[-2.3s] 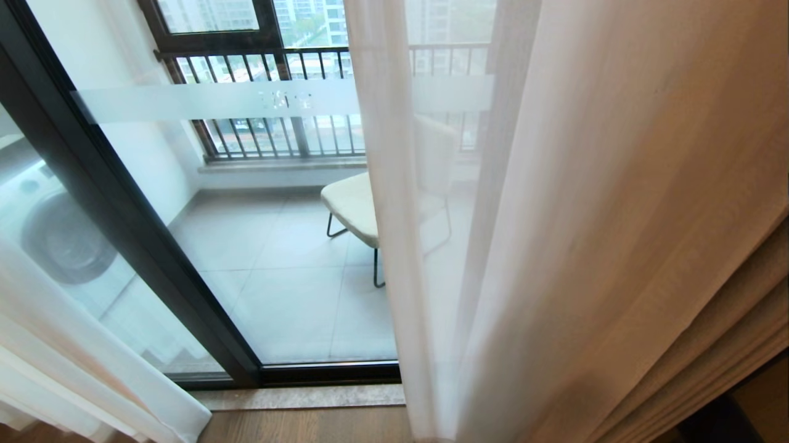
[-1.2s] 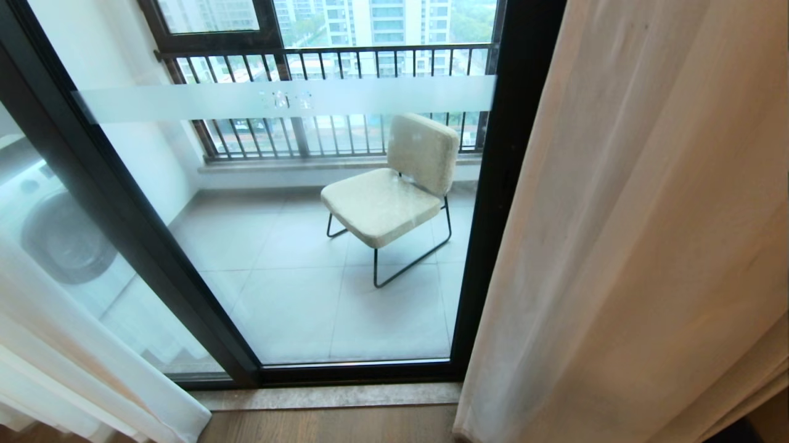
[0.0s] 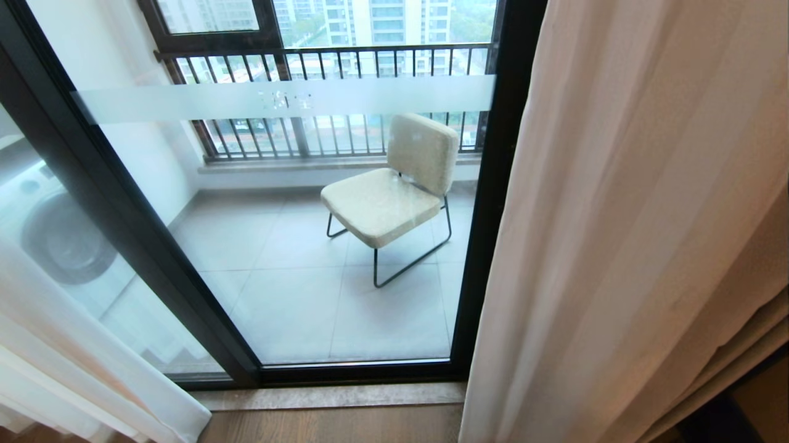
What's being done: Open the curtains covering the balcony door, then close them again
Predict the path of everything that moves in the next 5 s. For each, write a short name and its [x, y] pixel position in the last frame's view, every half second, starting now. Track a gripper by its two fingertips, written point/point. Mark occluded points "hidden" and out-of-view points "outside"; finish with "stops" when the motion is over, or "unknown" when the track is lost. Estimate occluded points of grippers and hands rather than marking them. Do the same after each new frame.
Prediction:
white sheer curtain: [625, 212] [617, 204] [596, 198] [584, 191] [594, 193] [609, 194] [606, 193] [604, 194] stops
right gripper: outside outside outside outside outside outside [761, 34]/[767, 27] [686, 29]/[693, 21] [560, 21]/[570, 11] [514, 27]/[523, 16] [513, 44]/[520, 36]

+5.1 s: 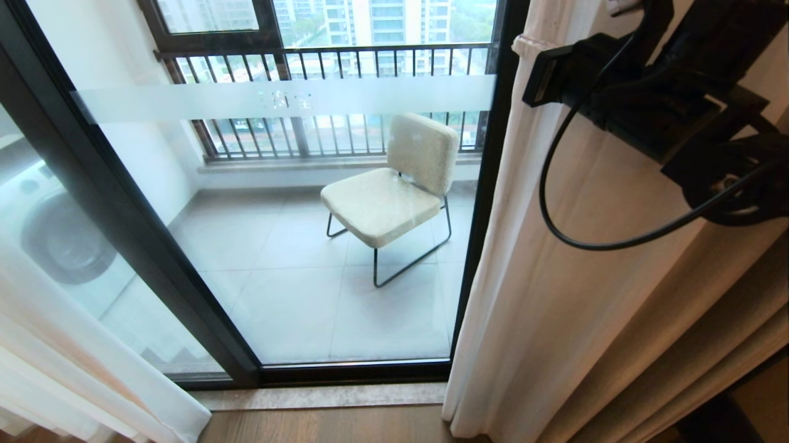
white sheer curtain: [604, 199] [614, 196] [623, 193] [633, 194] [644, 202] [658, 209] [667, 217] [676, 224] [684, 230] [690, 241] [694, 248]
right gripper: [513, 47]/[519, 38] [557, 43]/[563, 35] [601, 39]/[607, 32] [637, 46]/[643, 39] [666, 64]/[671, 56] [701, 70]/[707, 63] [731, 86]/[737, 78] [752, 96]/[757, 89] outside outside outside

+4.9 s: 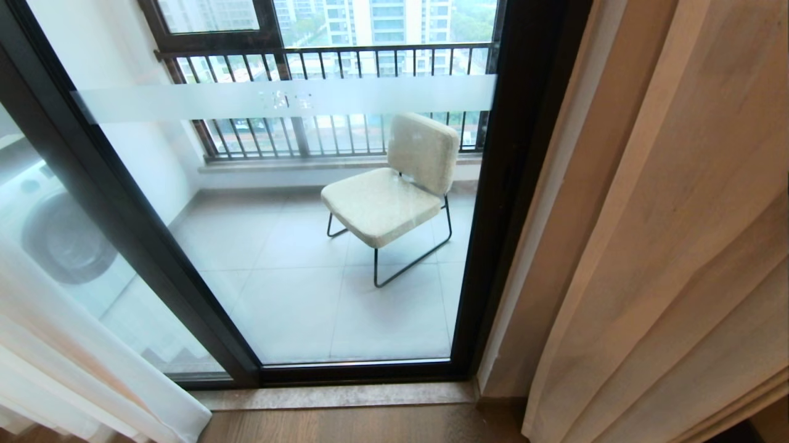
white sheer curtain: [694, 249] [690, 244] [676, 236] [645, 212] [627, 198] [623, 195] [623, 196] [624, 196] [630, 194] [635, 194] [637, 194]

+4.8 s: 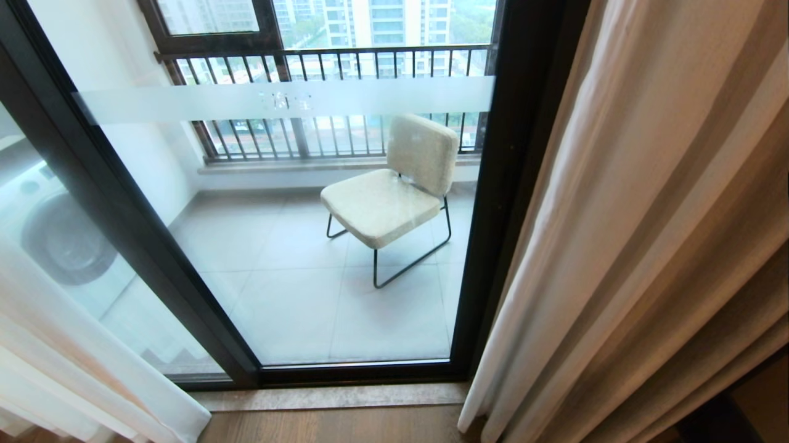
white sheer curtain: [637, 194] [637, 194] [636, 194] [639, 196] [654, 201] [675, 221] [693, 257] [706, 301] [717, 340] [723, 362] [724, 372]
white sheer curtain: [69, 367] [69, 367] [69, 367] [70, 364] [75, 354] [83, 336] [91, 311] [101, 280] [114, 258] [126, 247] [128, 244]

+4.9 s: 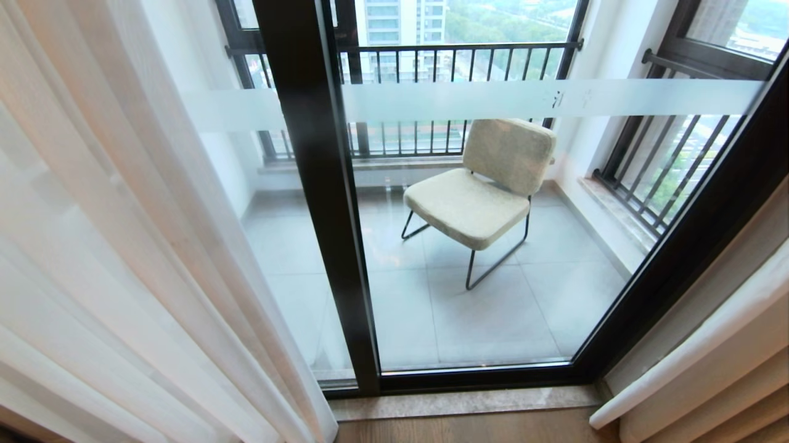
left gripper: outside outside outside outside outside outside outside outside [41, 49]/[36, 41] [86, 37]/[81, 30] [143, 36]/[134, 30]

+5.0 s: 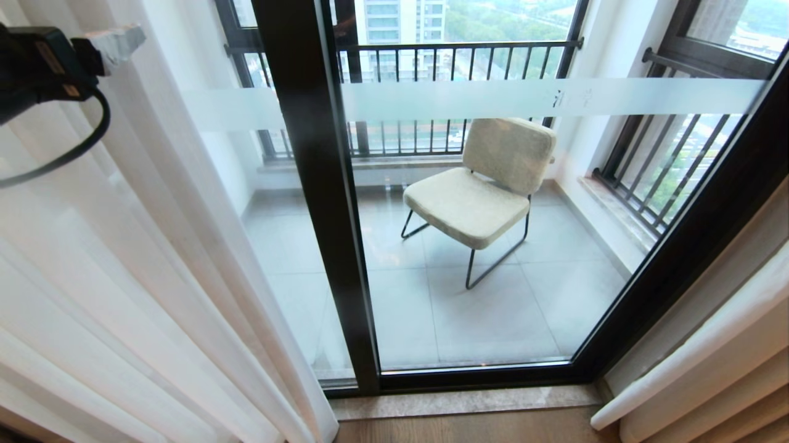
white sheer curtain: [724, 372] [724, 372] [724, 372] [724, 372] [724, 372] [724, 372] [724, 372] [729, 378] [737, 389] [745, 398] [752, 405]
white sheer curtain: [128, 244] [129, 244] [131, 244] [133, 244] [132, 244] [127, 247] [120, 253] [123, 256] [125, 257] [118, 260] [107, 274]
left gripper: [143, 36]/[134, 30] [131, 39]/[121, 34] [114, 38]/[105, 33] [101, 36]/[94, 30] [101, 37]/[94, 31] [65, 39]/[59, 33] [39, 42]/[33, 36] [37, 43]/[31, 37] [32, 44]/[26, 38] [10, 52]/[5, 46] outside

